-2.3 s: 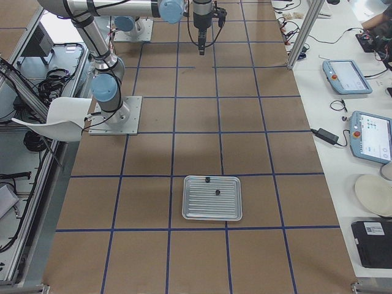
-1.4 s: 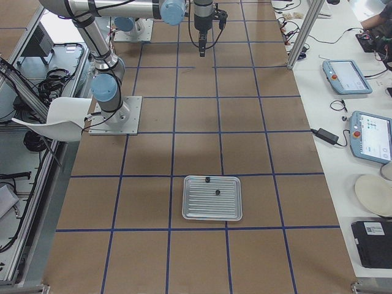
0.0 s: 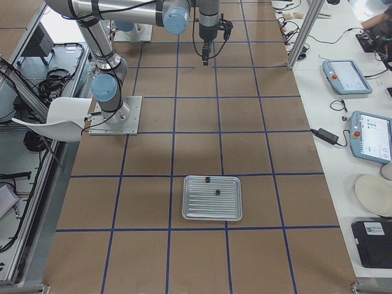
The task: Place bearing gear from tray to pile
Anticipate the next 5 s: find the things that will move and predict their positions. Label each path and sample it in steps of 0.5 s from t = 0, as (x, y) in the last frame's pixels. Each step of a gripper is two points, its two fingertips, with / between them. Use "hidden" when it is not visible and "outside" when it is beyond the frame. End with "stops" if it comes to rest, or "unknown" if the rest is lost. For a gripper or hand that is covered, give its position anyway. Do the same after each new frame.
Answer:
robot's right gripper: (208, 52)/(205, 64) (215, 74)/(210, 87) (220, 100)/(216, 115) (225, 128)/(222, 144) (229, 153)/(227, 170) (226, 170)/(225, 188) (222, 177)/(220, 194) (220, 181)/(218, 196) (218, 184)/(216, 197) (217, 189)/(216, 194) (216, 189)/(216, 194)

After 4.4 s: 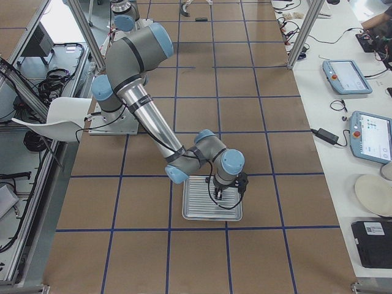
small black bearing gear: (217, 192) (217, 193) (222, 174) (230, 143) (232, 109) (225, 78) (216, 66) (208, 57) (206, 58) (204, 60) (203, 61)
robot's left gripper: outside outside outside outside outside outside outside outside outside outside/(203, 2) (207, 20)/(208, 28)
robot's right gripper: (217, 188)/(216, 195) (216, 190)/(215, 194) (218, 178)/(218, 183) (230, 141)/(229, 146) (235, 109)/(234, 112) (226, 73)/(225, 76) (215, 56)/(214, 59) (207, 57)/(206, 59) (203, 57)/(202, 60) (212, 50)/(210, 61) (227, 62)/(229, 74)

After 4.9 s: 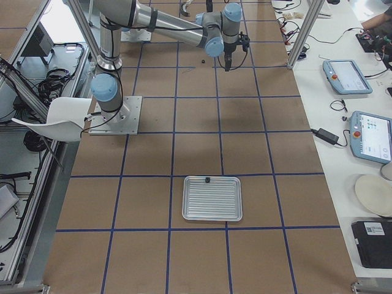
small black bearing gear: (203, 61) hidden hidden (203, 61) (206, 50) (210, 35) (211, 24) (207, 18) (204, 13) stops
robot's left gripper: (207, 17)/(208, 24) (207, 41)/(209, 50) (205, 53)/(206, 62) (202, 59)/(202, 66) (204, 59)/(204, 62) (211, 40)/(211, 42) (209, 18)/(209, 20) (205, 10)/(205, 11) (205, 7)/(205, 11) outside/(210, 5) outside/(216, 0)
robot's right gripper: (226, 59)/(227, 72) (230, 87)/(239, 99) (224, 114)/(240, 124) (216, 143)/(234, 150) (213, 162)/(232, 166) (211, 167)/(231, 170) (209, 172)/(228, 173) (207, 174)/(227, 174) (203, 178)/(222, 178) (199, 181)/(217, 181) (198, 180)/(215, 181)

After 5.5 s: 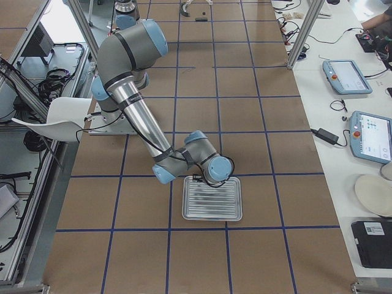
robot's left gripper: outside outside outside outside outside outside outside outside outside outside/(216, 0) (213, 5)/(215, 13)
robot's right gripper: (198, 180)/(213, 181) (203, 182)/(209, 182) (200, 175)/(205, 176) (203, 155)/(208, 157) (219, 120)/(223, 123) (223, 87)/(227, 90) (218, 66)/(221, 69) (207, 60)/(209, 63) (199, 55)/(201, 58) (202, 50)/(207, 56) (210, 54)/(218, 65)

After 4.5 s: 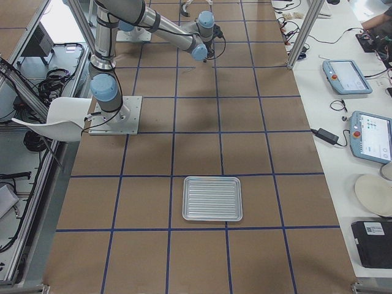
robot's left gripper: outside/(216, 1) (213, 7)/(215, 15) (212, 34)/(214, 43) (208, 50)/(209, 59) (204, 56)/(205, 65) (204, 59)/(205, 63) (209, 47)/(209, 49) (213, 19)/(213, 21) (207, 5)/(207, 7) (204, 7)/(204, 9) (204, 8)/(204, 10)
robot's right gripper: (202, 50)/(208, 57) (211, 55)/(218, 66) (218, 58)/(221, 72) (218, 45)/(219, 58) (218, 42)/(219, 56) (218, 42)/(219, 55) (216, 40)/(216, 53) (212, 40)/(211, 53) (208, 42)/(207, 54) (205, 43)/(204, 56) (200, 41)/(199, 53)

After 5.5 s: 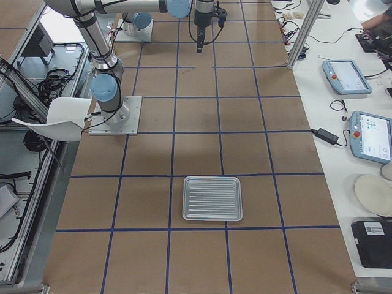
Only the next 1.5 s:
robot's left gripper: (205, 4)/(205, 9) outside stops

